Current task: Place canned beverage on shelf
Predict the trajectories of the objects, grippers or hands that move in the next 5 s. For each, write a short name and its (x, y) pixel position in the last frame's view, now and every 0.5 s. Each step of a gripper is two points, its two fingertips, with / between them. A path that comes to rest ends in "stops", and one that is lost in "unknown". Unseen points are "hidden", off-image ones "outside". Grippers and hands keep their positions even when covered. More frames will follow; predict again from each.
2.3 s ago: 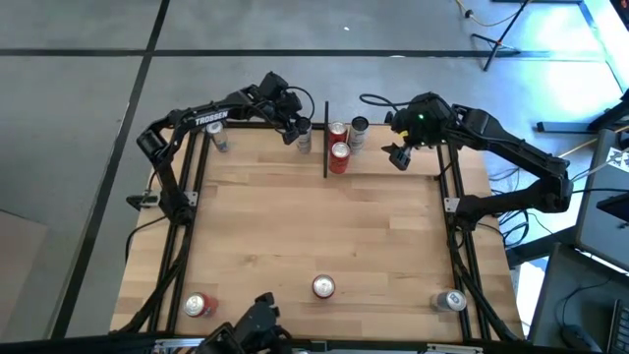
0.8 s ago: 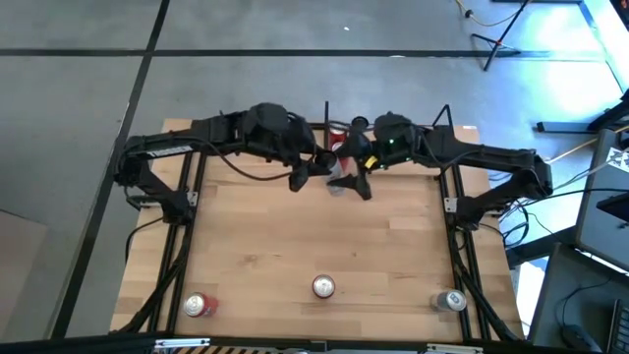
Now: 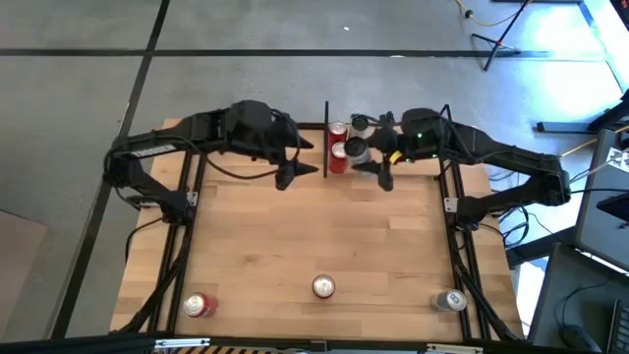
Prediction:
silver can with black lid: (358, 154) (370, 146) (367, 148) (362, 151) stops
robot's left gripper: (313, 146)/(317, 167) (302, 144)/(308, 162) (303, 145)/(308, 161) (302, 142)/(309, 158) (302, 142)/(309, 158) (302, 143)/(309, 158) (302, 143)/(309, 159) (282, 124)/(294, 138) (240, 99)/(255, 109) (214, 103)/(236, 112) (207, 116)/(229, 124)
robot's right gripper: (353, 164)/(354, 148) (362, 147)/(365, 135) (359, 150)/(362, 139) (355, 153)/(358, 141) (353, 153)/(357, 141) (352, 154)/(358, 138) (360, 148)/(366, 131) (372, 131)/(378, 115) (374, 125)/(383, 112) stops

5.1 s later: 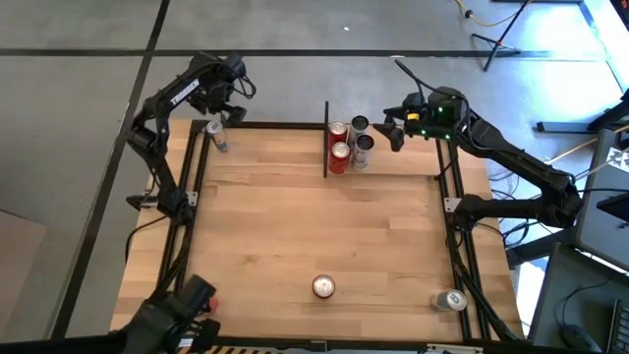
slim silver and blue can: (218, 137) (219, 138) (223, 139) (237, 143) hidden hidden hidden (288, 242) stops
robot's left gripper: (206, 117)/(228, 126) (206, 124)/(227, 134) (209, 141)/(224, 148) (227, 141)/(236, 146) (247, 176)/(256, 183) (258, 222)/(269, 229) (276, 236)/(287, 244) (278, 235)/(291, 245) (270, 233)/(278, 248) (243, 237)/(247, 252) (236, 231)/(238, 246)
robot's right gripper: (374, 124)/(384, 112) (374, 126)/(384, 113) (374, 126)/(384, 113) (375, 129)/(386, 117) (367, 175)/(370, 158) (362, 217)/(364, 196) (364, 227)/(366, 208) (364, 228)/(366, 208) (355, 231)/(356, 211) (314, 240)/(315, 219) (277, 246)/(281, 225)

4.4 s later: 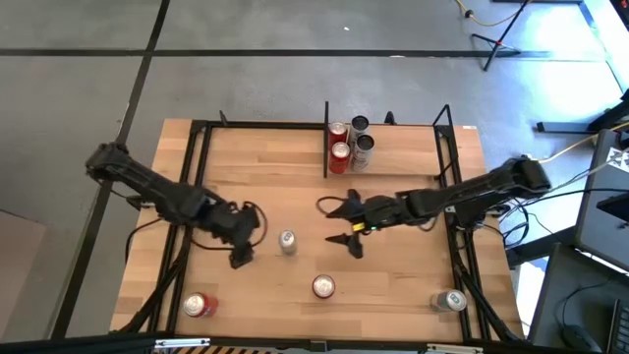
slim silver and blue can: (288, 242) (288, 242) (287, 243) (294, 238) (327, 211) (360, 183) (387, 159) (384, 150) (382, 141) stops
robot's left gripper: (248, 238)/(253, 253) (236, 231)/(238, 246) (235, 232)/(236, 248) (235, 233)/(236, 249) (238, 235)/(239, 250) (249, 229)/(251, 244) (260, 210)/(265, 223) (266, 191)/(273, 200) (265, 172)/(275, 179) stops
robot's right gripper: (324, 238)/(325, 218) (279, 246)/(283, 225) (280, 247)/(284, 227) (280, 247)/(283, 230) (289, 236)/(291, 221) (337, 193)/(338, 178) (391, 158)/(393, 145) (387, 140)/(390, 129) (377, 135)/(379, 125) stops

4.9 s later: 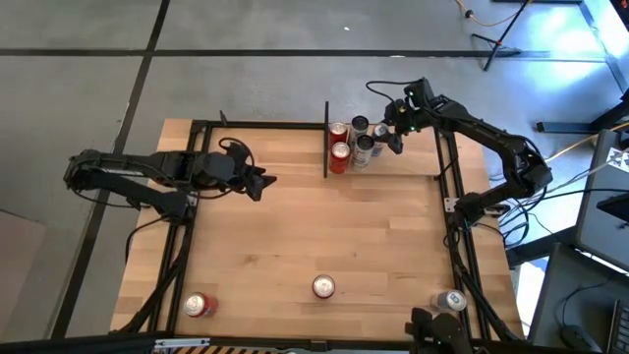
robot's left gripper: (267, 171)/(276, 178) (267, 172)/(276, 180) (269, 173)/(278, 181) (275, 204)/(279, 218) (270, 231)/(272, 248) (274, 236)/(276, 254) (274, 238)/(276, 256) (274, 240)/(275, 257) (273, 242)/(274, 260) stops
robot's right gripper: (374, 138)/(377, 126) (380, 129)/(384, 113) (381, 166)/(379, 148) (399, 223)/(402, 208) (438, 284)/(450, 271) (454, 290)/(470, 276) (451, 303)/(466, 288) (450, 307)/(469, 288) (442, 308)/(462, 288) (447, 314)/(466, 294) (453, 309)/(462, 298)

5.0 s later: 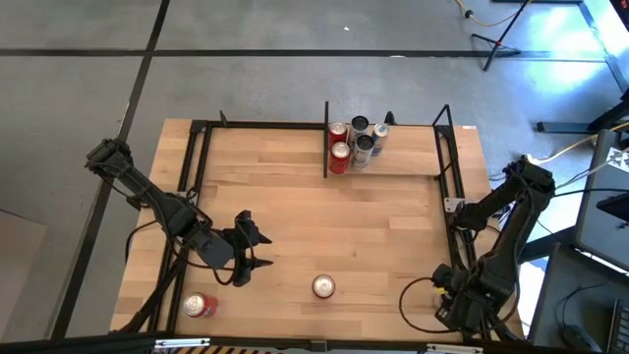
slim silver and blue can: (448, 301) (409, 255) (383, 188) (385, 163) (382, 156) stops
robot's left gripper: (272, 244)/(273, 262) (270, 251)/(270, 269) (274, 245)/(274, 264) (278, 231)/(281, 247) (278, 230)/(280, 246) (277, 232)/(279, 248) (277, 232)/(279, 248) (278, 231)/(280, 247) (288, 250)/(288, 267) (301, 278)/(301, 295) (310, 275)/(311, 291)
robot's right gripper: (453, 309)/(461, 298) (421, 267)/(429, 255) (393, 194)/(400, 183) (393, 165)/(399, 155) (389, 159)/(394, 149) (384, 160)/(390, 148) (383, 159)/(390, 143) (383, 166)/(392, 151) (355, 249)/(359, 229) (350, 296)/(350, 276) (332, 295)/(332, 276)

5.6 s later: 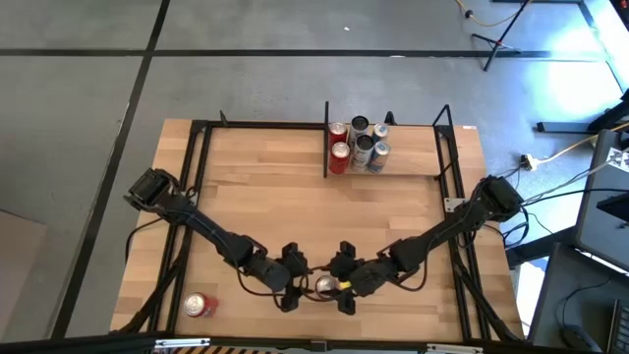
red soda can: (326, 287) (326, 288) (326, 289) (326, 291) (327, 292) (327, 294) (335, 271) (356, 226) (394, 172) (407, 159) (407, 148)
robot's left gripper: (313, 274)/(314, 291) (313, 274)/(314, 291) (313, 274)/(314, 291) (313, 274)/(314, 291) (313, 274)/(314, 291) (314, 273)/(315, 290) (311, 270)/(312, 287) (286, 244)/(286, 260) (291, 205)/(295, 218) (292, 176)/(299, 186) (293, 169)/(298, 180)
robot's right gripper: (319, 291)/(321, 271) (319, 299)/(319, 275) (320, 298)/(320, 273) (325, 297)/(326, 273) (325, 305)/(325, 280) (322, 306)/(323, 281) (322, 300)/(322, 280) (346, 234)/(350, 216) (388, 176)/(394, 159) (401, 163)/(407, 148) (401, 147)/(409, 135)

